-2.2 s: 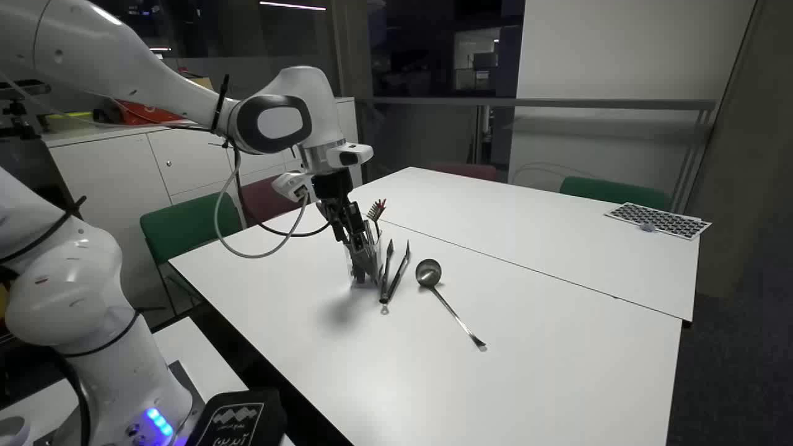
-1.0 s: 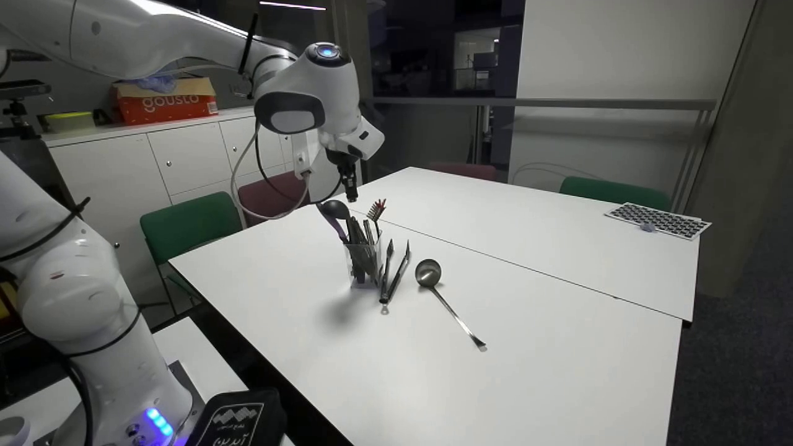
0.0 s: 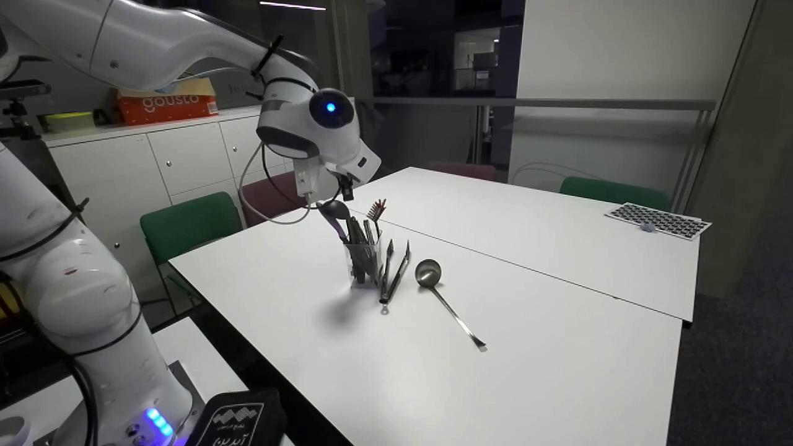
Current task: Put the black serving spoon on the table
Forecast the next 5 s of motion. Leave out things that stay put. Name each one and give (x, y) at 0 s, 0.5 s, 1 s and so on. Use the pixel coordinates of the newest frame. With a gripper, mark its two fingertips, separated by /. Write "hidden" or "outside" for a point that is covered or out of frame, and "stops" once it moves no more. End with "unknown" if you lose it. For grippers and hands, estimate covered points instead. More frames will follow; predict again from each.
black serving spoon: (351, 238) (351, 238) (351, 238) (351, 238) (351, 238) (351, 238) (351, 238) (351, 238) (352, 238) (354, 232) (351, 208)
gripper: (348, 197)/(343, 166) (337, 196)/(331, 166) (326, 200)/(318, 171) (320, 202)/(310, 173) (308, 207)/(300, 179) (305, 218)/(299, 192) (320, 212)/(314, 185) (329, 210)/(322, 183) (330, 211)/(325, 190) (331, 198)/(329, 192) (321, 177)/(320, 175)

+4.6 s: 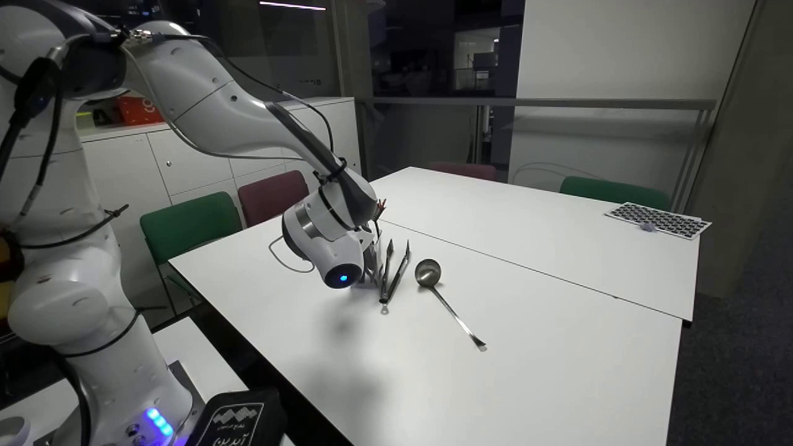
black serving spoon: (354, 230) (351, 203) (360, 180) (379, 213) (388, 260) (391, 304) (394, 348) (400, 347) (406, 334) (410, 349) (413, 352)
gripper: (330, 194)/(329, 192) (317, 170)/(315, 168) (313, 142)/(311, 139) (334, 176)/(332, 173) (350, 242)/(349, 240) (353, 296)/(353, 294) (378, 304)/(378, 302) (396, 278)/(395, 276) (392, 289)/(392, 288) (402, 304)/(402, 302) (403, 303)/(403, 301)

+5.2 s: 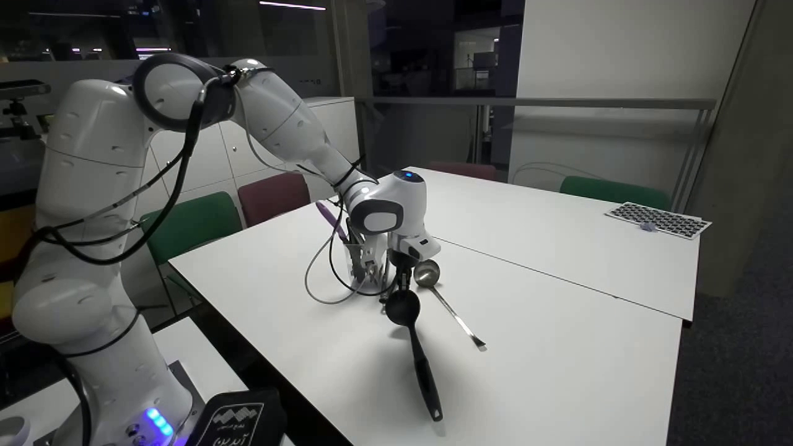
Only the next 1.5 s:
gripper: (403, 301)/(403, 299) (402, 304)/(401, 297) (408, 283)/(405, 264) (364, 231)/(357, 207)

